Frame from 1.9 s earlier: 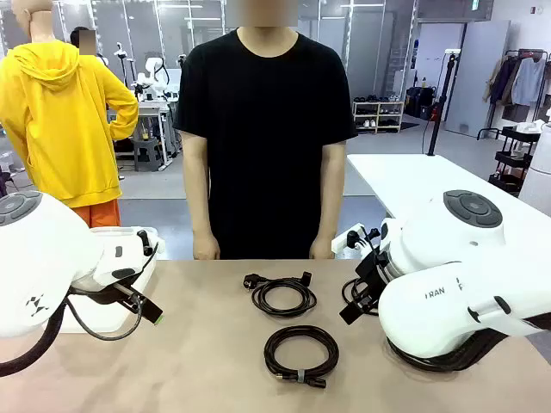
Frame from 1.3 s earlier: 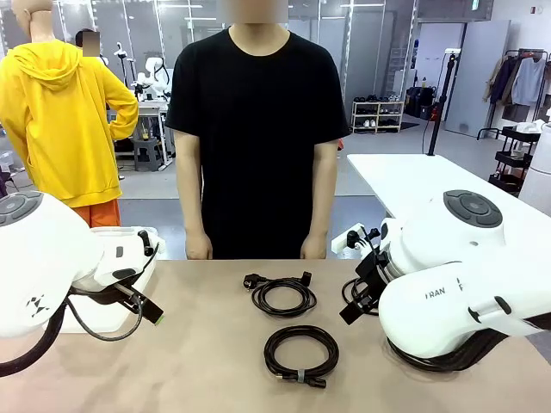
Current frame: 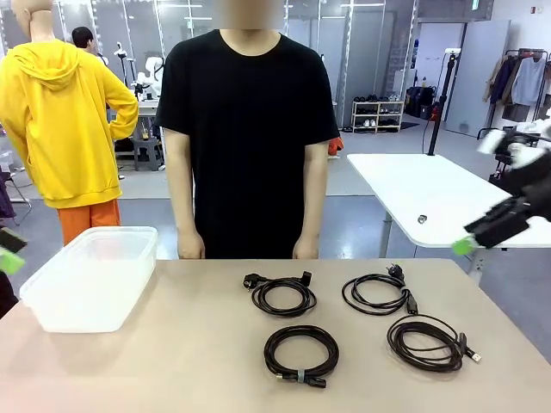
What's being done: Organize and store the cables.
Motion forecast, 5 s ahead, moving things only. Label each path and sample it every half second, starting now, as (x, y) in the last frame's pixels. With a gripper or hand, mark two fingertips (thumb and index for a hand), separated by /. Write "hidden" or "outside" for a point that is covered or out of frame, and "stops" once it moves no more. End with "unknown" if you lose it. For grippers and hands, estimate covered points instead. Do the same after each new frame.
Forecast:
black power cord with angled plug: (281, 293) (281, 293) (281, 293) (281, 291) (281, 289) (289, 246) (288, 198) (294, 178) (327, 170) (364, 164) (378, 165)
hand on the left: (202, 262)/(197, 271) (207, 262)/(201, 271) (213, 259)/(208, 267) (220, 255)/(215, 261) (227, 252)/(223, 257) (237, 252)/(234, 258) (265, 205)/(273, 221) (298, 177)/(308, 194) (335, 170)/(341, 182) (373, 161)/(379, 171) (389, 175)/(396, 185)
hand on the right: (294, 261)/(300, 271) (301, 261)/(307, 271) (302, 266)/(305, 275) (300, 276)/(296, 281) (298, 282)/(290, 284) (304, 232)/(299, 224) (297, 183)/(294, 169) (308, 176)/(295, 163) (342, 170)/(329, 165) (373, 159)/(368, 164) (377, 160)/(376, 165)
robot's left gripper: (16, 270)/(22, 250) outside stops
robot's right gripper: (470, 235)/(458, 251) outside outside outside outside outside outside (488, 244)/(460, 247) (443, 264)/(409, 264) (439, 269)/(403, 269) (440, 271)/(405, 270)

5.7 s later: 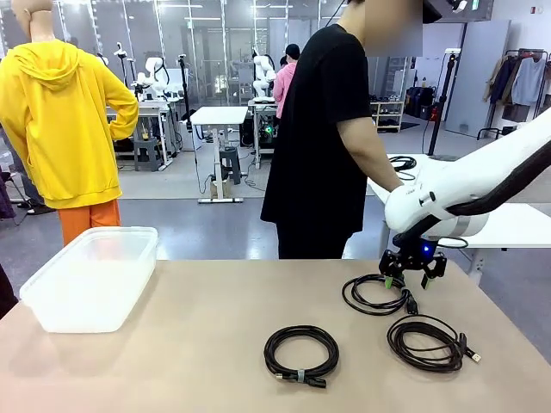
black power cord with angled plug: (397, 167) (393, 163) (383, 165) (373, 166) (344, 168) (308, 176) (300, 180) (308, 182) hidden hidden hidden
loosely coiled black power cord: (380, 292) (380, 291) (380, 290) (380, 289) (386, 276) (391, 270) (382, 268) (367, 262) (299, 262) (240, 278) (235, 293)
hand on the left: (412, 194)/(419, 204) (404, 189)/(411, 200) (386, 170)/(394, 180) (368, 151)/(377, 160) (337, 142)/(343, 152) (299, 156)/(300, 166) (291, 163)/(291, 173) (303, 162)/(304, 170) (317, 157)/(319, 168) outside outside
hand on the right: (382, 161)/(387, 168) (380, 155)/(386, 161) (374, 151)/(380, 158) (368, 148)/(374, 155) (342, 146)/(347, 152) (304, 157)/(311, 164) (295, 162)/(304, 171) (307, 163)/(313, 173) outside outside outside
robot's right gripper: (424, 289)/(390, 286) (416, 299)/(392, 296) (415, 297)/(397, 295) (410, 296)/(404, 295) (416, 268)/(409, 267) (418, 262)/(411, 261) (418, 259)/(411, 258) (389, 246)/(382, 246) (324, 245)/(317, 245) (265, 259)/(258, 259) (248, 284)/(241, 283)

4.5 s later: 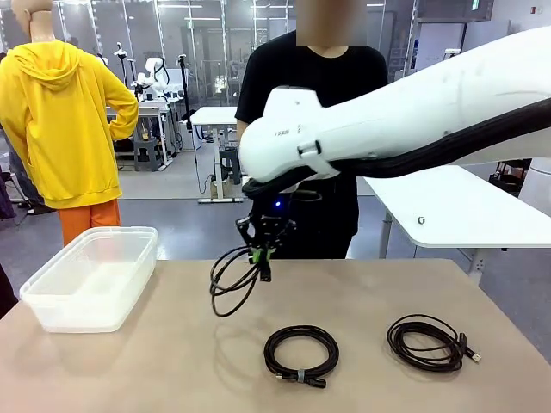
loosely coiled black power cord: (240, 278) (235, 293) (230, 309) (227, 318) stops
hand on the left: outside outside outside (303, 157)/(308, 159) (298, 155)/(305, 150) (299, 158)/(308, 149) (303, 157)/(314, 152) (305, 158)/(315, 150) (308, 158)/(316, 152) (311, 157)/(318, 155) (317, 153)/(318, 160)
robot's left gripper: outside outside outside outside outside (64, 212)/(57, 207) (179, 223)/(153, 220) (233, 240)/(199, 232) (242, 240)/(208, 232) (246, 249)/(209, 244) (255, 275)/(215, 272)
robot's right gripper: (265, 259)/(258, 259) (248, 284)/(241, 283) (257, 305)/(247, 304) (271, 303)/(241, 300) (293, 278)/(257, 275) (360, 244)/(329, 245) (429, 244)/(406, 249) (472, 254)/(456, 268) (478, 252)/(464, 266) (481, 248)/(470, 264) (518, 260)/(531, 292)

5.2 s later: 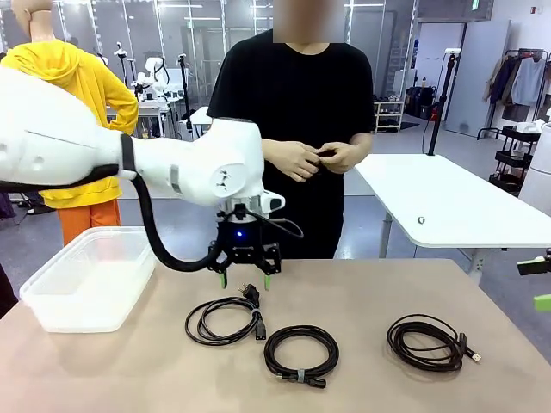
black power cord with angled plug: (324, 163) (331, 170) (338, 176) (347, 181) (348, 182) (350, 182) (343, 199) (339, 225) (374, 279) (386, 294) (387, 295)
loosely coiled black power cord: (227, 318) (227, 318) (227, 318) (227, 318) (228, 318) (227, 312) (211, 278) (197, 247) (195, 246) (120, 222) (97, 235)
hand on the left: (319, 151)/(319, 162) (324, 159)/(323, 170) (329, 166)/(328, 178) (342, 173)/(338, 185) (342, 175)/(337, 187) (340, 178)/(339, 189) (331, 196)/(334, 210) (318, 219)/(322, 234) (277, 232)/(279, 242) (228, 246)/(227, 253) (227, 254)/(223, 261)
hand on the right: (319, 151)/(320, 159) (330, 160)/(335, 170) (340, 169)/(350, 181) (353, 176)/(364, 186) (355, 178)/(361, 187) (360, 181)/(356, 192) (350, 196)/(352, 205) (342, 219)/(351, 223) (376, 269)/(387, 265) (381, 271)/(401, 275) (376, 258)/(392, 265)
robot's left gripper: (264, 285)/(225, 283) (272, 298)/(235, 297) (277, 308)/(240, 309) (274, 315)/(253, 315) (267, 315)/(255, 315) (264, 310)/(257, 310) (239, 255)/(232, 255) (228, 230)/(221, 229) (226, 229)/(219, 228) (155, 198)/(148, 197) (97, 211)/(90, 210)

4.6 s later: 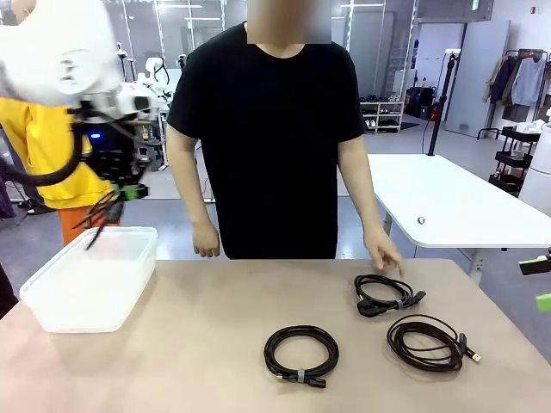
loosely coiled black power cord: (102, 216) (95, 239) (89, 263) (95, 278) (98, 283) stops
coiled black USB cable: (430, 344) (430, 344) (430, 344) (430, 344) (433, 342) (452, 327) (482, 290) (387, 238) (276, 199) (268, 192) (284, 186)
hand on the left: (218, 250)/(216, 256) (229, 255)/(225, 262) (240, 260)/(234, 269) (255, 243)/(253, 253) (266, 223)/(265, 231) (267, 219)/(264, 226) (259, 227)/(256, 235) (253, 229)/(254, 237) (252, 214)/(255, 223) (260, 185)/(260, 200) (277, 182)/(284, 198)
hand on the right: (381, 268)/(402, 275) (374, 256)/(389, 263) (368, 243)/(376, 250) (413, 280)/(435, 291) (444, 330)/(477, 343) (462, 330)/(487, 338) (467, 295)/(488, 296) (379, 239)/(388, 244) (285, 194)/(286, 206) (279, 187)/(284, 200) (289, 178)/(295, 189)
robot's left gripper: (134, 197)/(127, 196) (97, 214)/(90, 213) (109, 246)/(103, 246) (126, 259)/(93, 259) (127, 252)/(92, 252) (128, 251)/(92, 252) (127, 251)/(92, 252) (130, 235)/(96, 235) (107, 214)/(82, 210) (66, 251)/(52, 240) (66, 252)/(52, 241)

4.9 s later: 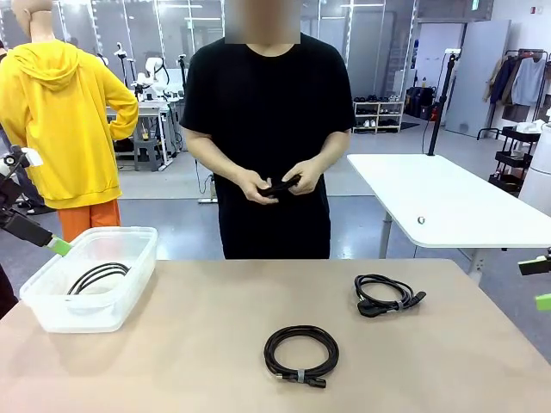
black power cord with angled plug: (387, 295) (387, 295) (387, 295) (387, 295) (387, 295) (387, 295) (388, 296) (389, 293) (385, 272) (345, 256) (300, 271)
coiled black USB cable: (279, 187) (303, 181) (308, 176) (300, 174) (291, 171) (286, 166) (283, 163) (281, 165) (290, 168) hidden hidden
hand on the left: (269, 183)/(277, 200) (306, 176)/(310, 186) (317, 169)/(315, 182) (308, 165)/(303, 178) (299, 162)/(291, 174) (288, 159)/(287, 170) (284, 157)/(285, 168) (284, 159)/(282, 169) (295, 165)/(294, 175) (328, 167)/(331, 176) outside
hand on the right: (284, 179)/(291, 190) (307, 176)/(313, 187) (325, 174)/(316, 182) (313, 173)/(307, 180) (300, 172)/(298, 179) (295, 165)/(292, 171) (289, 162)/(289, 167) (283, 160)/(285, 168) (294, 163)/(296, 173) outside outside
robot's right gripper: (519, 271)/(536, 303) (502, 276)/(526, 311) (434, 276)/(462, 306) (428, 285)/(445, 312) (414, 284)/(425, 310) (399, 296)/(409, 320) (399, 302)/(405, 318) (399, 306)/(401, 311) (397, 282)/(399, 286) (359, 264)/(360, 268) (276, 267)/(275, 272)

